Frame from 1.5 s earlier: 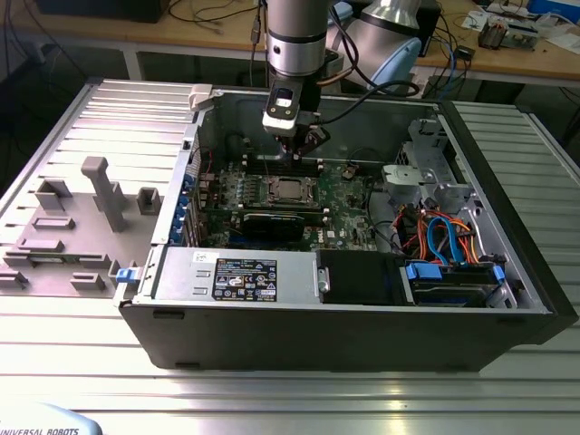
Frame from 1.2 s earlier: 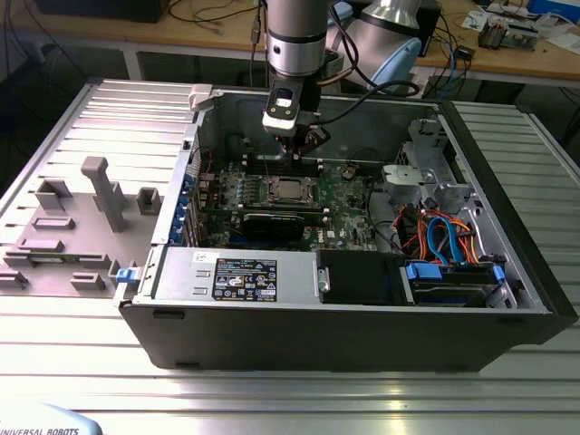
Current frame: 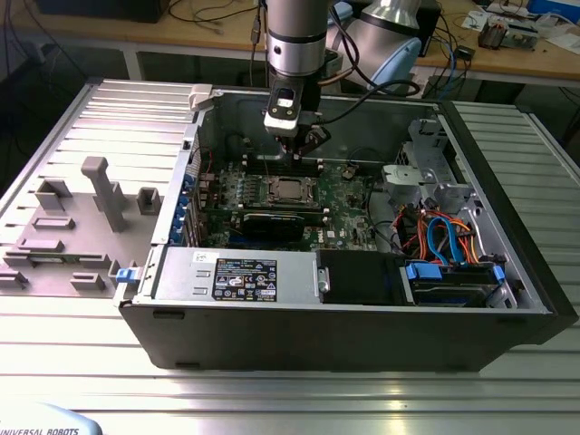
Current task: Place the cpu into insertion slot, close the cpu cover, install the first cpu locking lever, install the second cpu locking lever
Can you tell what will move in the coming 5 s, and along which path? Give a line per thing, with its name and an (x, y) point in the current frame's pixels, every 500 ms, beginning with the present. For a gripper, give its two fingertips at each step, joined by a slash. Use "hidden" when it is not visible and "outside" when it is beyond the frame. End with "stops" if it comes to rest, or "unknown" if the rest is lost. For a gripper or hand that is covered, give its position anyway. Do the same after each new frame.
gripper: (293, 167)/(293, 167) (293, 167)/(293, 166) (292, 166)/(291, 166) (286, 166)/(286, 166) (286, 166)/(286, 166) (282, 166)/(282, 165) (282, 165)/(281, 165) (282, 165)/(281, 165) (281, 165)/(281, 165) (280, 165)/(279, 165) (268, 164)/(267, 164)

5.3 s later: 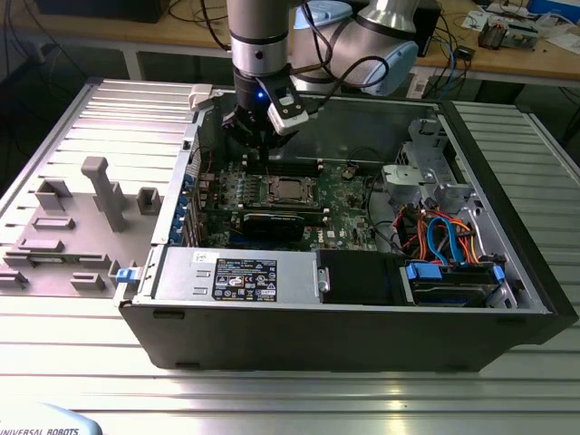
metal cpu locking lever: (266, 163) (266, 163) (266, 163) (266, 163) (267, 164) (268, 164) (271, 166) (274, 167) (277, 168) stops
gripper: (262, 164)/(262, 164) (258, 162)/(258, 162) (256, 159)/(256, 159) (256, 156)/(255, 156) (256, 156)/(256, 156) (265, 156)/(264, 156) (278, 157)/(277, 157) (281, 158)/(281, 158) stops

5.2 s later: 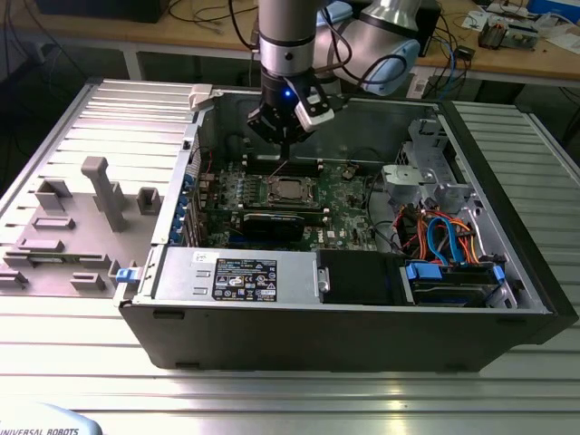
gripper: (285, 158)/(284, 158) (287, 160)/(287, 160) (290, 161)/(290, 161) (295, 165)/(295, 165) (299, 175)/(299, 175) stops

